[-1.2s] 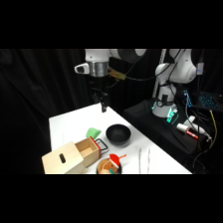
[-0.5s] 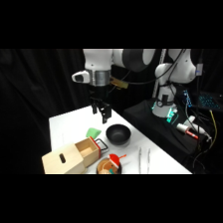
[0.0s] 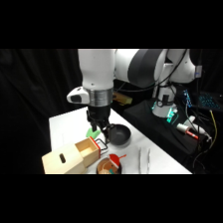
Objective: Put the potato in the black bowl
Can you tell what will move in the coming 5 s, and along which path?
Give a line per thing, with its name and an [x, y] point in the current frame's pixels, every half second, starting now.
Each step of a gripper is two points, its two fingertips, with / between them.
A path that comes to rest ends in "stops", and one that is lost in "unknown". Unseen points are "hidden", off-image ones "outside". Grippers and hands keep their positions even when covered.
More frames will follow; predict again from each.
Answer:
brown plush toy with red hat: [109, 167] [109, 167] [109, 167] [109, 167] [108, 168] [102, 164] [96, 155] [97, 136] [103, 125] [109, 126] [113, 127]
gripper: [94, 130]/[107, 142] [95, 144]/[107, 157] [102, 155]/[114, 168] [104, 162]/[116, 174] [106, 168]/[111, 173] [103, 166]/[105, 168] [95, 151]/[97, 153] [96, 132]/[97, 133] [104, 120]/[105, 122] [110, 121]/[111, 122] [113, 124]/[113, 125]

